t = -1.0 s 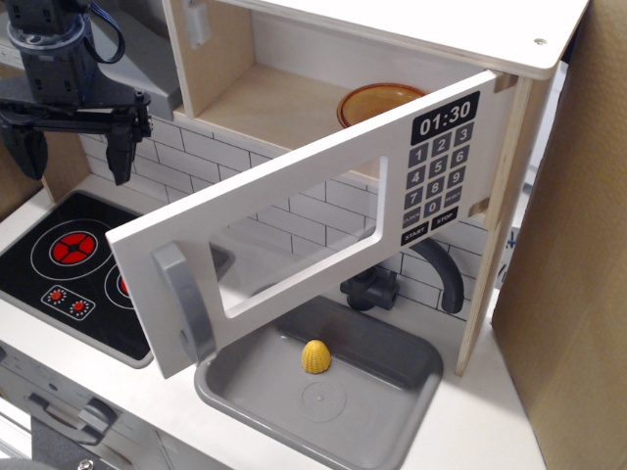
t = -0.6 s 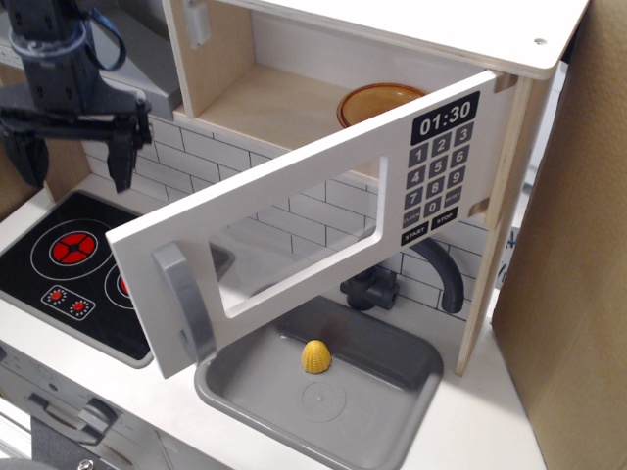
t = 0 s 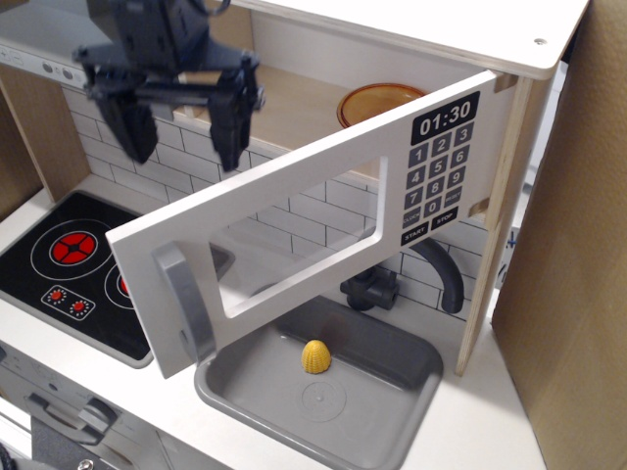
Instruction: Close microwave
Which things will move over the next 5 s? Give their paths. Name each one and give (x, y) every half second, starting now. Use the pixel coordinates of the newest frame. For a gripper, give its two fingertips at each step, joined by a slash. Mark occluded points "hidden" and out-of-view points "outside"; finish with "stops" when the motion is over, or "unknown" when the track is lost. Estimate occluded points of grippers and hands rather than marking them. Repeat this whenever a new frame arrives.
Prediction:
white microwave door: (319, 221) (319, 221) (319, 221) (310, 205) (302, 186) (302, 186) (302, 186) (302, 186) (299, 173) (306, 142) (319, 117)
black robot gripper: (141, 162)/(229, 169) (172, 132)/(257, 150) (193, 152)/(270, 193) (189, 143)/(263, 178) (182, 91)/(259, 118) (198, 125)/(292, 150) (208, 180)/(310, 197) (211, 268)/(305, 270) (205, 280)/(292, 277) (205, 209)/(285, 208) (216, 166)/(291, 164)

